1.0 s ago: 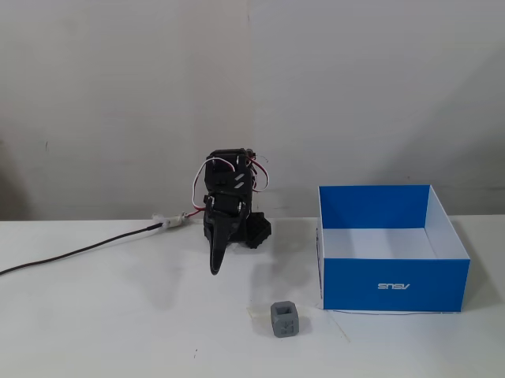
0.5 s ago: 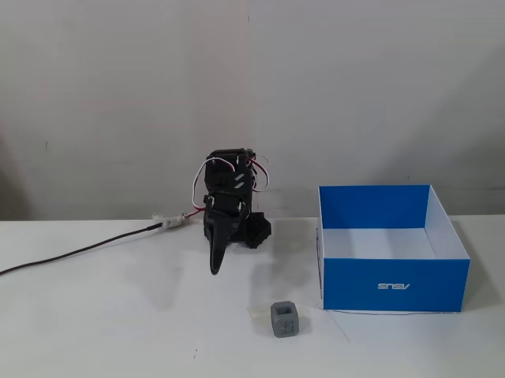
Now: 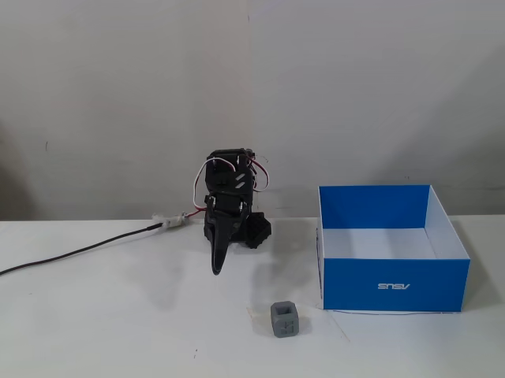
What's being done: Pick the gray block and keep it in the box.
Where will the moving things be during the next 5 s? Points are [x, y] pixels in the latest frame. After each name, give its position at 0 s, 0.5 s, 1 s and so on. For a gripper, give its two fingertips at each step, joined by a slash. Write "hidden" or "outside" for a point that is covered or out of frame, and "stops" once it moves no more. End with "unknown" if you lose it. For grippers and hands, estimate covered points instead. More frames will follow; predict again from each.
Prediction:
gray block: [285, 319] [285, 319] [285, 319] [285, 319] [283, 309] [277, 283] [290, 242] [342, 174] [373, 182] [340, 228] [340, 228]
gripper: [228, 283]/[228, 282] [245, 241]/[245, 241] [285, 239]/[286, 242] [287, 290]/[291, 311] [286, 311]/[290, 344] [281, 312]/[282, 323] [278, 242]/[278, 247] [339, 163]/[348, 157] [376, 183]/[391, 180] [354, 194]/[370, 192] [278, 220]/[278, 220]

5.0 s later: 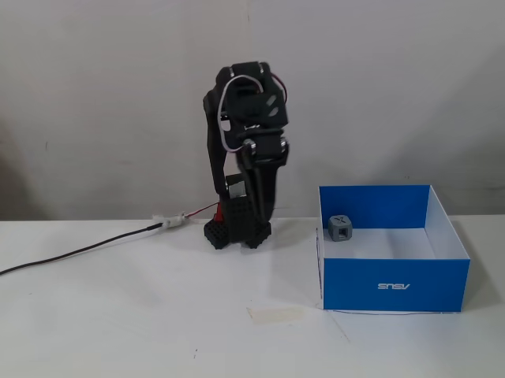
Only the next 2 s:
gripper: [278, 220]/[278, 220] [215, 293]/[215, 293] [221, 304]/[221, 304] [225, 282]/[225, 282] [229, 284]/[229, 284]

